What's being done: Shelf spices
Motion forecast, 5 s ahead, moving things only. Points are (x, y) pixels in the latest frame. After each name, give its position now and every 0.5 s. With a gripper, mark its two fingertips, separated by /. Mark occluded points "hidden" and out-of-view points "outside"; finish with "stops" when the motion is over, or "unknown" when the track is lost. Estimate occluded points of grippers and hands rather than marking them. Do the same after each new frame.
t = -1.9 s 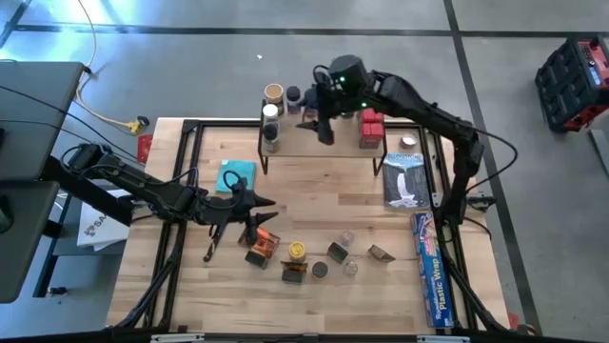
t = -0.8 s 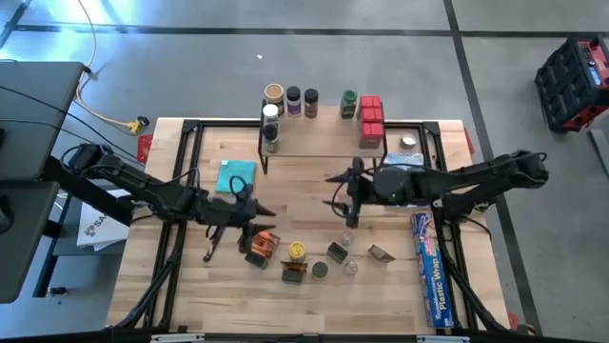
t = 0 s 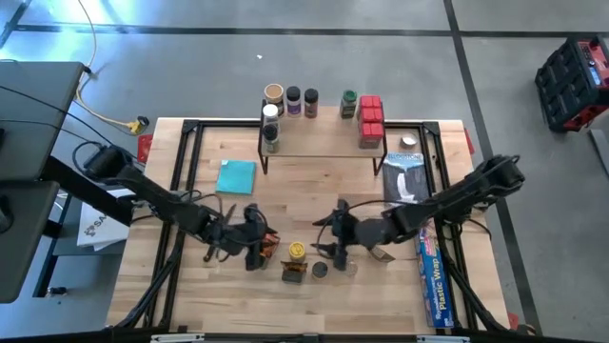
yellow-lidded spice jar: (297, 252) (297, 252) (298, 252) (300, 249) (301, 241) (301, 232) (300, 175) (311, 116) stops
robot's left gripper: (276, 232)/(277, 241) (290, 248)/(289, 257) (292, 245)/(292, 257) (293, 239)/(294, 253) (296, 233)/(297, 248) (277, 220)/(279, 235) (267, 215)/(271, 230) stops
robot's right gripper: (310, 243)/(312, 224) (309, 243)/(311, 224) (307, 257)/(307, 238) (300, 255)/(298, 237) (298, 246)/(297, 233) (298, 236)/(298, 222) (295, 180)/(298, 165) (308, 119)/(314, 107) stops

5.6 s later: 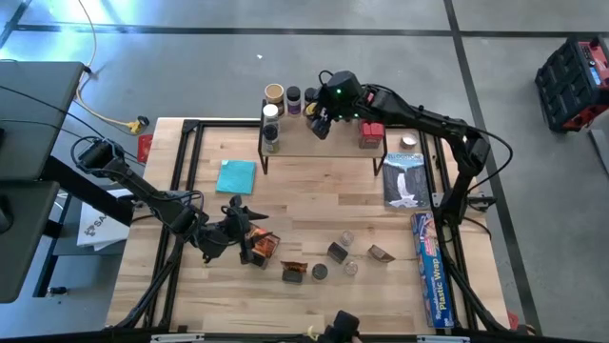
robot's left gripper: (269, 218)/(272, 232) (269, 218)/(272, 232) (269, 218)/(273, 233) (269, 218)/(273, 233) (270, 218)/(273, 233) (270, 218)/(273, 233) (269, 218)/(272, 233) (273, 222)/(277, 237) (278, 226)/(282, 241) stops
robot's right gripper: (307, 117)/(314, 106) (306, 121)/(313, 106) (304, 111)/(314, 96) (306, 122)/(314, 105) (311, 135)/(311, 134) (309, 128)/(309, 127) (313, 153)/(313, 153) (329, 260)/(329, 260) (325, 283)/(324, 269) (316, 284)/(318, 259) (316, 282)/(317, 261)

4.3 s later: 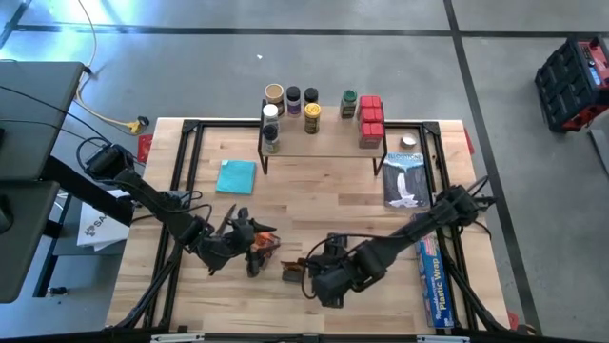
black-lidded jar of orange spice: hidden hidden hidden hidden (332, 127) (330, 123) (326, 118) (325, 114) (328, 113) stops
robot's right gripper: (319, 283)/(321, 258) (317, 285)/(318, 261) (315, 275)/(316, 262) (320, 240)/(322, 226) (329, 139)/(335, 129) (332, 117)/(338, 109) (325, 119)/(331, 111) (324, 112)/(333, 100) (322, 103)/(331, 89) (329, 108)/(332, 104) (331, 105)/(332, 105)

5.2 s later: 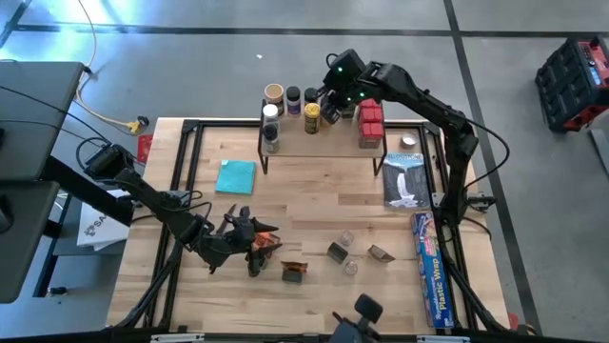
small clear-capped spice bottle: (346, 239) (346, 239) (346, 239) (346, 239) (346, 239) (346, 239) (346, 239) hidden hidden hidden (314, 157)
robot's right gripper: (328, 102)/(328, 102) (332, 96)/(332, 96) (331, 91)/(331, 91) (341, 126)/(341, 126) (347, 214)/(347, 214) (334, 252)/(334, 252) (349, 253)/(348, 242) (348, 247)/(345, 229) (346, 243)/(344, 229) (341, 231)/(340, 221) (314, 164)/(316, 153)

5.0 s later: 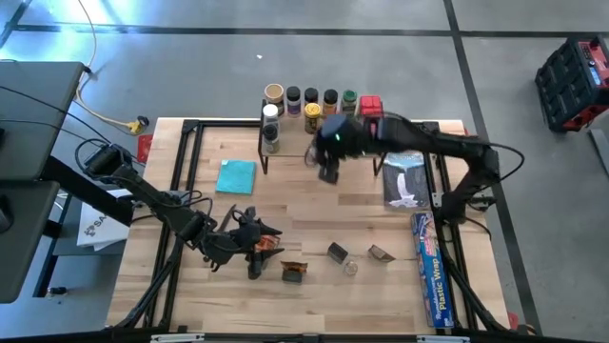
small clear-capped spice bottle: (314, 157) (296, 138) (289, 137) (287, 137) (290, 136) (292, 135) (293, 134) (293, 134) (293, 134) (293, 129) (294, 127)
robot's right gripper: (313, 160)/(315, 150) (297, 141)/(300, 133) (292, 143)/(296, 134) (291, 144)/(294, 133) (288, 141)/(293, 129) (308, 124)/(314, 112) (314, 130)/(317, 125) (298, 152)/(298, 152) (291, 143)/(291, 143) (291, 135)/(291, 135) (300, 139)/(300, 139)

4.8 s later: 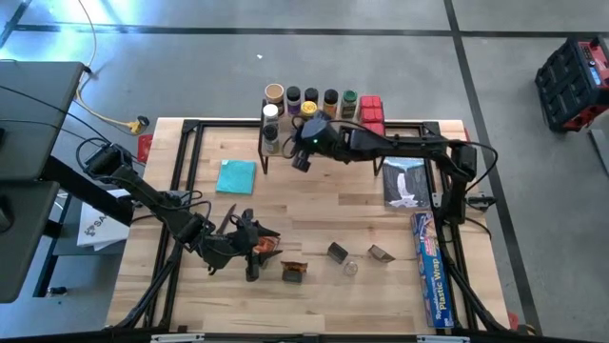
robot's right gripper: (295, 135)/(295, 135) (297, 138)/(297, 138) (294, 132)/(294, 132) (291, 132)/(291, 132) (301, 192)/(301, 192) (330, 272)/(330, 272) (358, 288)/(358, 274) (355, 283)/(354, 261) (348, 278)/(348, 262) (348, 275)/(347, 269) (348, 277)/(348, 275)

